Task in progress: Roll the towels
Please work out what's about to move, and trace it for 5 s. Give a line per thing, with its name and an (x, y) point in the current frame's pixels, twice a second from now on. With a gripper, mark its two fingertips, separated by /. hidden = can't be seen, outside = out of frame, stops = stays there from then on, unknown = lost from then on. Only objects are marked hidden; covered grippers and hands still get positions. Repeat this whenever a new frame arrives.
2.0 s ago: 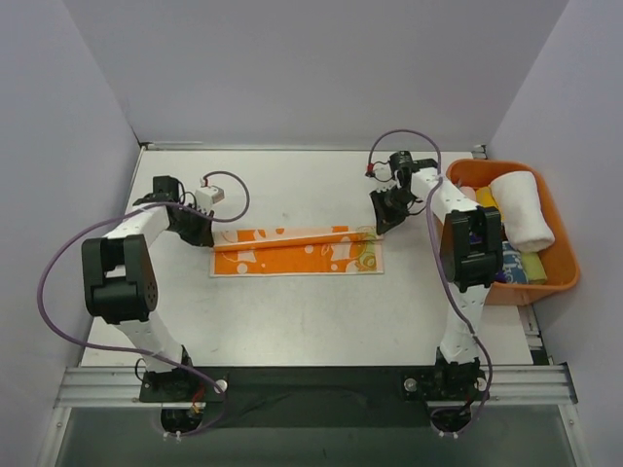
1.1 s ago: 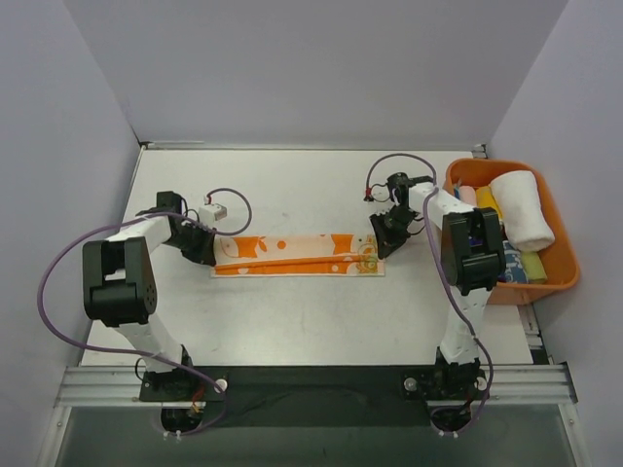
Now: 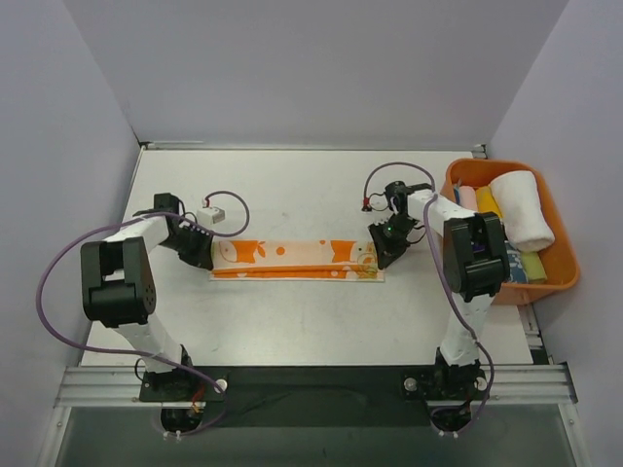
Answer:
orange and peach patterned towel: (297, 261) (296, 259) (296, 259) (296, 260) (297, 258) (297, 255) (295, 254) (292, 253) (297, 251) (313, 245) (299, 244)
robot's left gripper: (212, 266)/(212, 266) (211, 263)/(211, 263) (210, 260)/(210, 260) (204, 257)/(213, 264) (217, 246)/(221, 247) (218, 247)/(220, 247) (208, 240)/(220, 243) (209, 253)/(222, 254) (209, 255)/(222, 256) (218, 261)/(230, 262) (230, 259)/(237, 259)
robot's right gripper: (381, 268)/(381, 267) (380, 255)/(381, 255) (377, 267)/(378, 267) (381, 261)/(391, 256) (372, 252)/(372, 252) (372, 240)/(379, 239) (378, 230)/(388, 229) (370, 249)/(378, 249) (372, 252)/(372, 252) (389, 231)/(389, 231) (340, 225)/(341, 225)

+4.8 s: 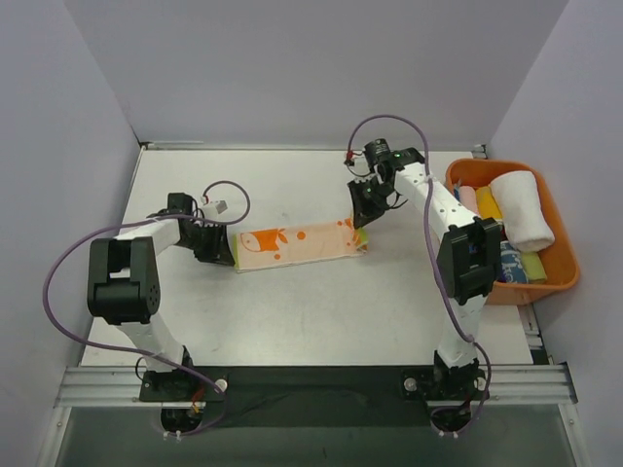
orange and peach patterned towel: (302, 243) (295, 244) (294, 245) (294, 245) (294, 246) (295, 244) (295, 248) (296, 251) (291, 248) (289, 245) (287, 244)
robot's left gripper: (226, 262)/(235, 262) (234, 258)/(240, 258) (238, 258)/(244, 258) (238, 258)/(244, 257) (236, 250)/(244, 251) (256, 256)/(260, 257) (249, 227)/(257, 229) (269, 235)/(278, 240) (277, 237)/(281, 238) (255, 226)/(267, 235) (290, 256)/(297, 276)
robot's right gripper: (356, 227)/(357, 227) (323, 227)/(324, 227) (307, 231)/(307, 231) (304, 238)/(304, 238) (300, 233)/(306, 232) (332, 239)/(332, 239) (318, 281)/(319, 281) (335, 261)/(337, 261) (325, 286)/(326, 285) (319, 268)/(321, 268) (293, 235)/(294, 235)

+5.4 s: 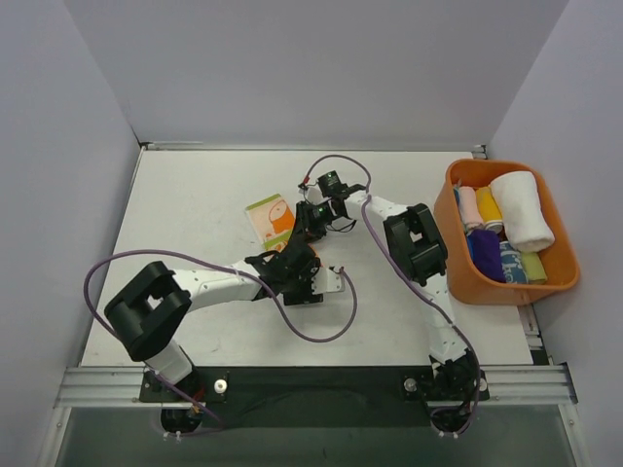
orange and peach patterned towel: (285, 239) (292, 247) (305, 275) (298, 270) (295, 267) (296, 265) (299, 262) stops
robot's left gripper: (301, 273)/(303, 294) (298, 292)/(298, 292) (300, 314)/(300, 314) (296, 280)/(296, 280) (289, 278)/(290, 279) (291, 275)/(292, 276) (294, 273)/(296, 276) (282, 264)/(287, 271) (259, 251)/(266, 266) (295, 276)/(295, 297) (297, 283)/(297, 287)
robot's right gripper: (289, 245)/(291, 246) (295, 257)/(296, 257) (299, 257)/(301, 257) (298, 271)/(299, 271) (298, 269)/(302, 268) (316, 245)/(325, 245) (311, 269)/(322, 271) (315, 280)/(316, 280) stops

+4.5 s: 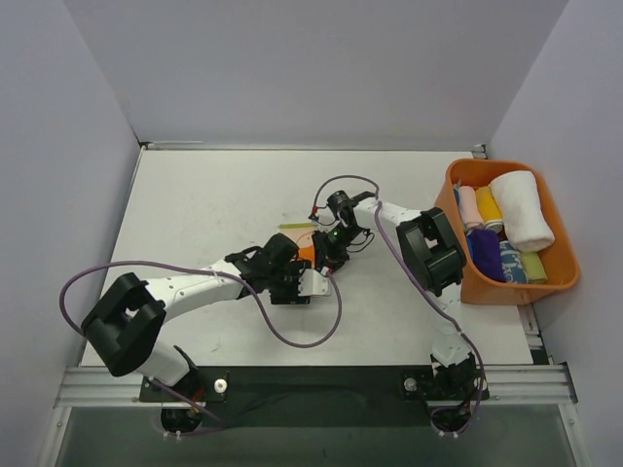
orange and peach patterned towel: (300, 260) (300, 260) (299, 261) (293, 277) (292, 281) (291, 281) (290, 285) (290, 287) (290, 287) (292, 286) (296, 284)
robot's left gripper: (296, 276)/(295, 297) (297, 284)/(297, 287) (295, 287)/(295, 289) (289, 305)/(290, 305) (287, 307)/(288, 307) (286, 307)/(287, 307) (257, 275)/(260, 277) (224, 255)/(233, 271) (282, 289)/(279, 315) (287, 300)/(286, 306) (292, 303)/(291, 309)
robot's right gripper: (316, 280)/(317, 280) (316, 279)/(319, 279) (352, 252)/(360, 249) (334, 296)/(338, 286) (302, 312)/(304, 299) (294, 305)/(295, 304) (293, 309)/(293, 308) (291, 309)/(291, 309) (292, 307)/(293, 307) (295, 306)/(295, 306) (314, 266)/(320, 265)

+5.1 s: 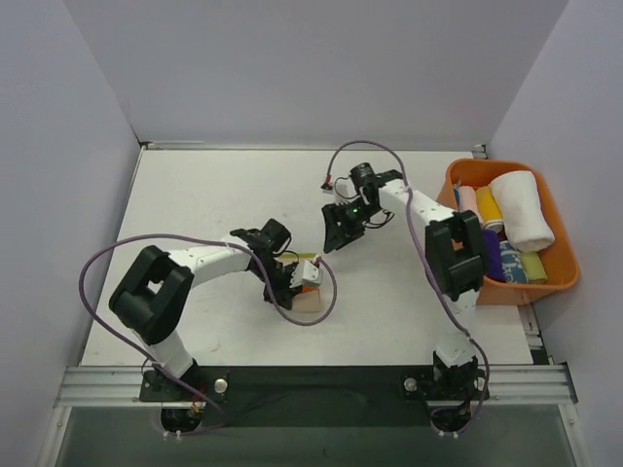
orange and peach patterned towel: (297, 284) (292, 280) (290, 279) (290, 280) (289, 286) (289, 294) (286, 299) (285, 299) (285, 298) (285, 296) (283, 293)
robot's left gripper: (292, 302)/(291, 308) (287, 297)/(288, 299) (285, 298)/(286, 298) (284, 298)/(285, 298) (269, 283)/(271, 285) (230, 263)/(236, 271) (266, 293)/(266, 320) (281, 299)/(279, 316) (281, 302)/(280, 310) (281, 301)/(281, 309) (282, 298)/(282, 305)
robot's right gripper: (325, 253)/(333, 250) (341, 262)/(352, 254) (302, 303)/(306, 285) (293, 299)/(293, 296) (292, 307)/(293, 304) (293, 309)/(294, 308) (287, 310)/(289, 310) (287, 308)/(288, 309) (287, 300)/(292, 302) (288, 293)/(294, 296) (307, 264)/(313, 265)

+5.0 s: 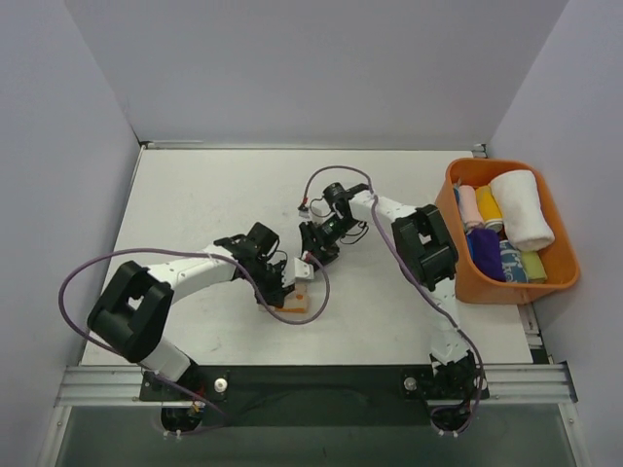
robot's left gripper: (282, 299)/(282, 306) (279, 294)/(279, 296) (277, 294)/(278, 295) (276, 294)/(277, 294) (276, 294)/(277, 294) (253, 266)/(256, 272) (223, 261)/(229, 279) (269, 282)/(267, 307) (282, 296)/(279, 307) (284, 292)/(283, 296) (282, 291)/(283, 293)
robot's right gripper: (301, 272)/(308, 273) (331, 260)/(335, 259) (313, 287)/(320, 276) (292, 293)/(295, 274) (288, 297)/(288, 289) (286, 307)/(286, 301) (289, 308)/(290, 306) (294, 311)/(295, 310) (296, 309)/(298, 308) (323, 265)/(331, 260) (328, 283)/(331, 274)

